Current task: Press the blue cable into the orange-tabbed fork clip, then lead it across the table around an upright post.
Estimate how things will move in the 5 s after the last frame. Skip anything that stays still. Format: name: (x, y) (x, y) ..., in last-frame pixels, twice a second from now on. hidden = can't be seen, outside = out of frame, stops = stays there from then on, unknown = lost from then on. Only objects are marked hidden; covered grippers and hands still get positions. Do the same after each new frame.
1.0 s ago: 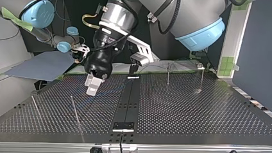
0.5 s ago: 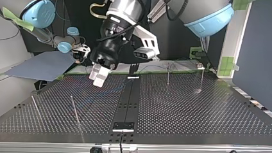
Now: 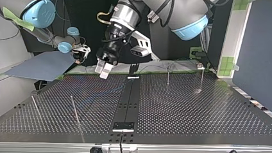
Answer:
robot's left gripper: (101, 74) (110, 69) (118, 61) (128, 51) (137, 42) (140, 36) (139, 42) stops

